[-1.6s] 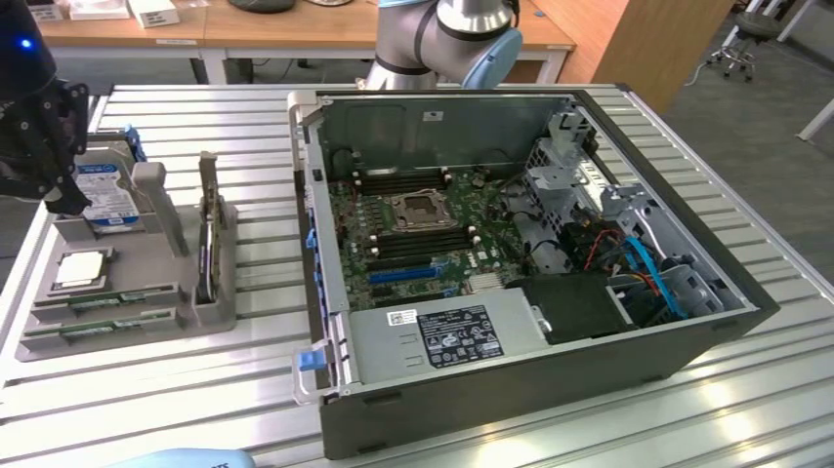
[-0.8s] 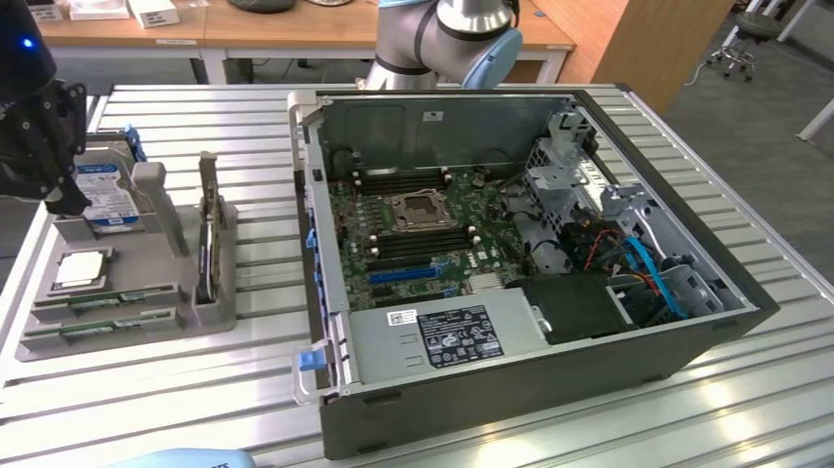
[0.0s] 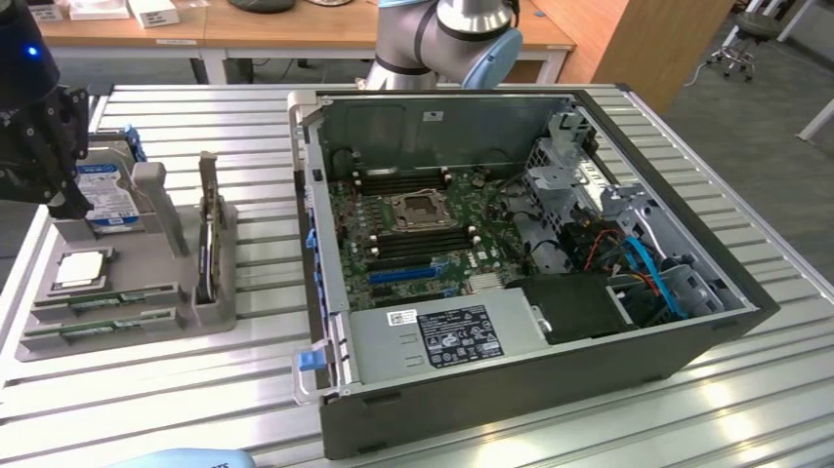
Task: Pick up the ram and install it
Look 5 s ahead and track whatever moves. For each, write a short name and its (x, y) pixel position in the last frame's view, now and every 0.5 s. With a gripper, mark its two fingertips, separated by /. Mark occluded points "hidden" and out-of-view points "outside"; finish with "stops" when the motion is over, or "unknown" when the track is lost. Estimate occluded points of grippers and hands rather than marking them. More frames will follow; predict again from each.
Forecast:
black robot gripper: (69, 217)/(77, 208) (70, 219)/(77, 209) (70, 220)/(78, 210) (71, 222)/(78, 212) (71, 223)/(78, 213) (73, 226)/(79, 216) (75, 230)/(81, 219) (77, 233)/(82, 223) stops

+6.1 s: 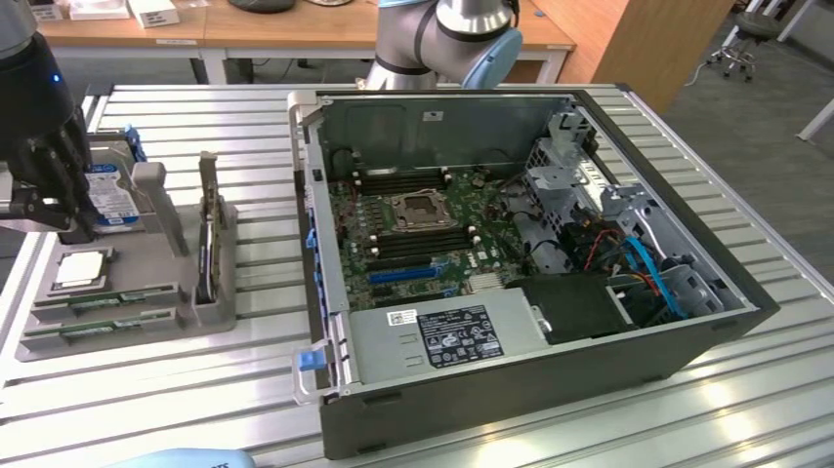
black robot gripper: (76, 242)/(81, 230) (78, 245)/(83, 234) (80, 249)/(84, 237) (82, 252)/(86, 241) (84, 256)/(88, 244) (86, 259)/(90, 247) (88, 262)/(92, 251) (89, 266)/(93, 255) (90, 270)/(94, 259) stops

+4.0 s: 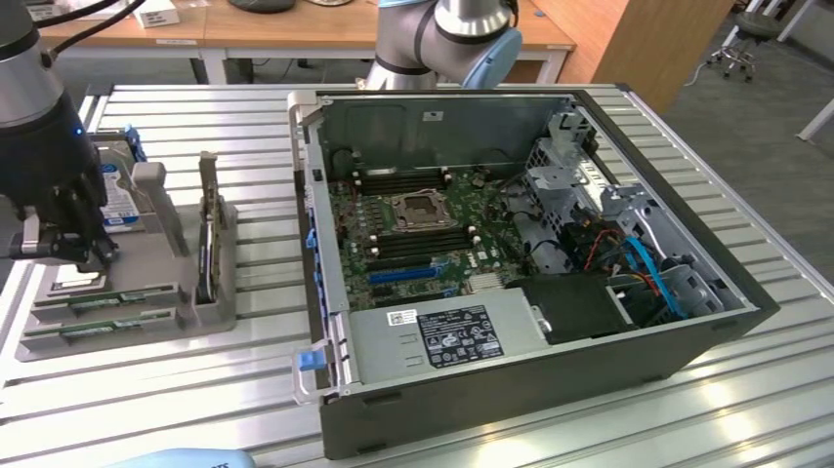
black robot gripper: (90, 270)/(94, 259) (90, 273)/(94, 261) (91, 275)/(95, 264) (91, 278)/(95, 266) (92, 281)/(95, 269) (92, 284)/(96, 271) (93, 286)/(97, 274) (94, 289)/(98, 276) (95, 294)/(99, 280) stops

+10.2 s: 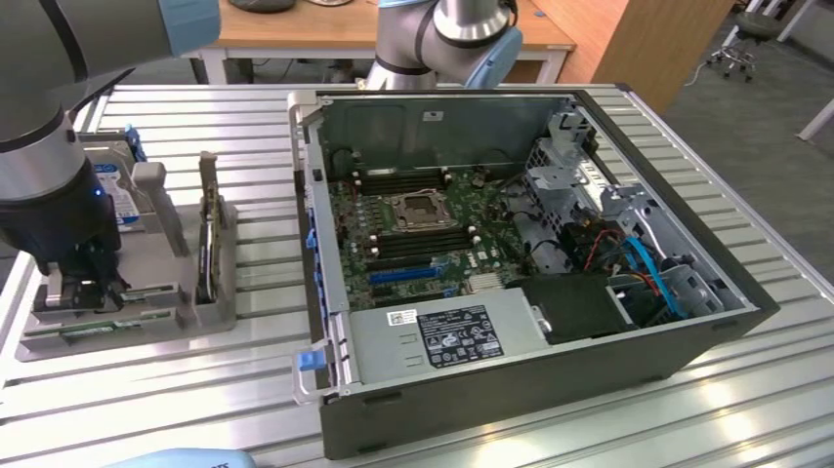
black robot gripper: (104, 311)/(107, 296) (105, 312)/(108, 298) (106, 314)/(108, 300) (106, 316)/(109, 301) (107, 317)/(110, 303) (108, 318)/(110, 304) (108, 320)/(111, 306) (109, 321)/(112, 307) stops

